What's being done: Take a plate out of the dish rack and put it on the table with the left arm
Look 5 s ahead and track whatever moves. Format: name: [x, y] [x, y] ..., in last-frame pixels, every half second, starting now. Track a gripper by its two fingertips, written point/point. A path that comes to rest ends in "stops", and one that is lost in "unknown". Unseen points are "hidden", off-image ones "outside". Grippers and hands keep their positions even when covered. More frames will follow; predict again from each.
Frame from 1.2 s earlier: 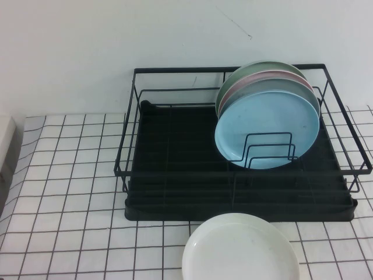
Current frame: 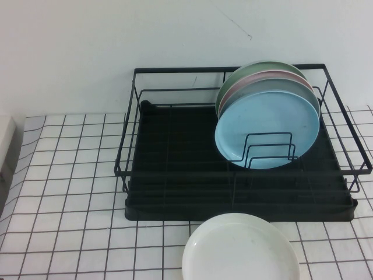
light blue plate: [267, 130] [267, 130] [267, 130] [267, 130] [267, 130] [267, 130] [267, 130] [267, 130] [269, 131] [272, 104] [266, 98]
robot's left gripper: outside outside outside outside [45, 109]/[45, 109] [204, 103]/[204, 103] [225, 107]/[229, 113] [228, 99]/[237, 118] [233, 108]/[238, 120] [237, 97]/[238, 100] outside

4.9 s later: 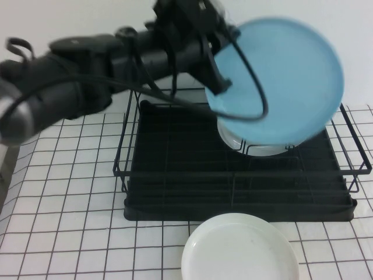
light blue plate: [274, 82] [232, 166] [233, 251] [234, 245] [234, 260] [237, 261] [240, 262] stops
robot's left gripper: [232, 23]/[233, 24] [202, 77]/[203, 77] [194, 194]/[194, 194] [194, 200]/[194, 200] [194, 210]/[199, 213] [193, 192]/[203, 199] [170, 115]/[170, 115] [145, 119]/[145, 119] outside outside outside

